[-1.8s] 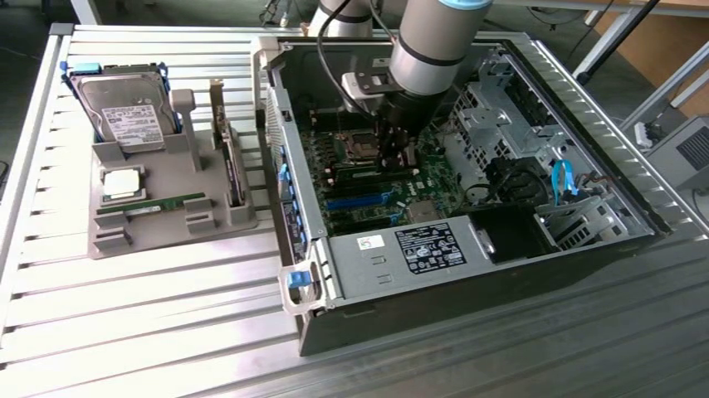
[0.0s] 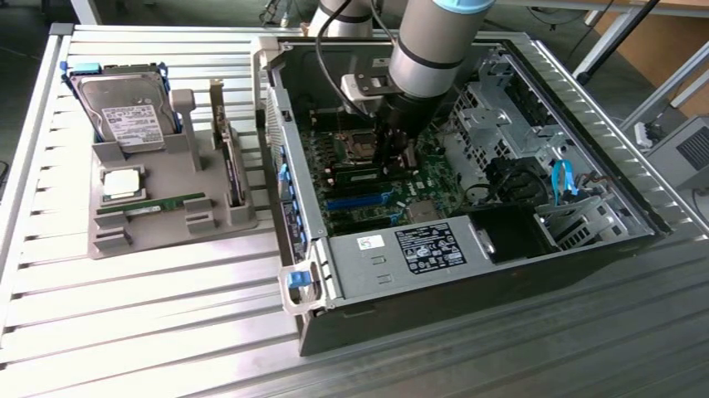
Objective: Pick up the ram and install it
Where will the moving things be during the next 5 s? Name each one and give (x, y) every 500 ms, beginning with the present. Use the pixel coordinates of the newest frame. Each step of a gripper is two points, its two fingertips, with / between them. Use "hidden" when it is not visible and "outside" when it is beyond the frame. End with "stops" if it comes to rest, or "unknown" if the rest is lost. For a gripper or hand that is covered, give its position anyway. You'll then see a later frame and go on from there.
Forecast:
black robot gripper: (381, 169)/(380, 165) (382, 164)/(381, 159) (384, 158)/(383, 154) (386, 156)/(385, 151) (394, 154)/(393, 150) (404, 150)/(403, 146) (414, 146)/(413, 142) (424, 141)/(422, 137) (430, 139)/(429, 135) (436, 138)/(435, 133) (440, 136)/(439, 132)

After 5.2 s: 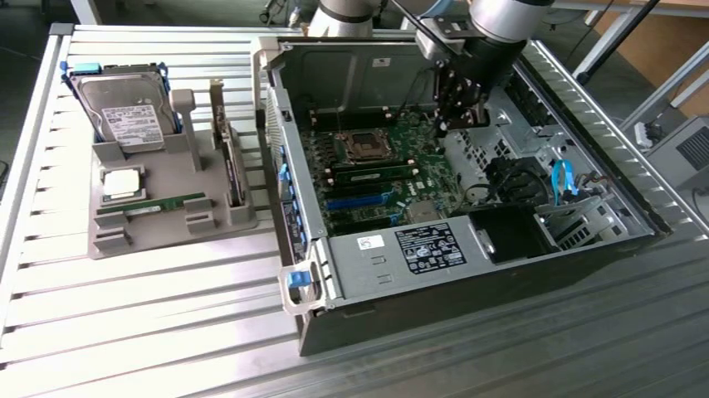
black robot gripper: (440, 137)/(439, 133) (434, 142)/(433, 137) (430, 147)/(429, 143) (425, 153)/(424, 148) (424, 155)/(422, 151) (421, 159)/(420, 155) (419, 163)/(418, 158) (416, 167)/(415, 163) (416, 166)/(415, 162) (417, 164)/(415, 159) (403, 165)/(402, 160)

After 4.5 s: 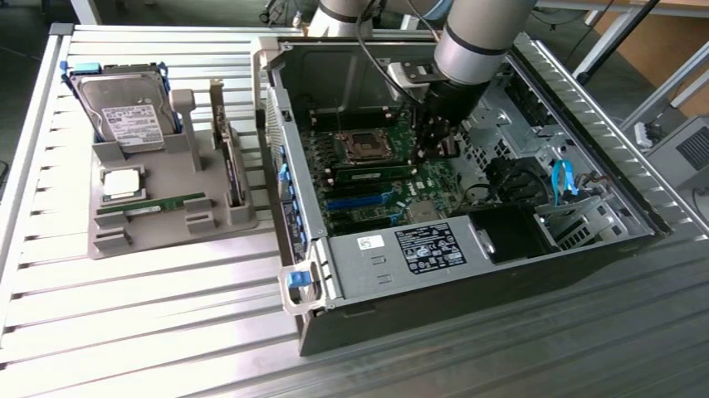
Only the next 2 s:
black robot gripper: (417, 164)/(415, 159) (403, 165)/(402, 160) (389, 166)/(388, 162) (375, 167)/(374, 163) (364, 168)/(363, 164)

